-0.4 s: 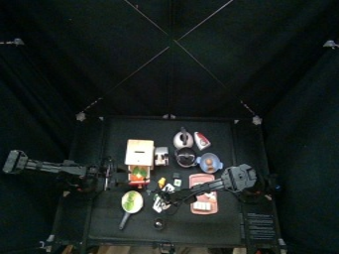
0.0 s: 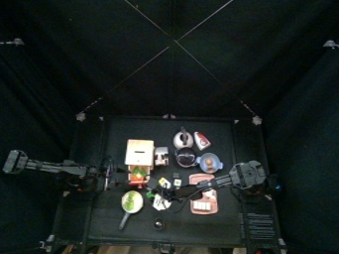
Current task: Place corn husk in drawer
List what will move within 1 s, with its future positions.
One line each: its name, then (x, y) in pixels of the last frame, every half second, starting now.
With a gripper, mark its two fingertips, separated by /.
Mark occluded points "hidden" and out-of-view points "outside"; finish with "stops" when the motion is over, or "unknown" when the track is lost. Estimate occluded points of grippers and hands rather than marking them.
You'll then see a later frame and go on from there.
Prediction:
green corn husk: (150, 195) (141, 177) (141, 173)
right gripper: (151, 196)/(151, 192) (142, 179)/(142, 176) (142, 175)/(142, 172)

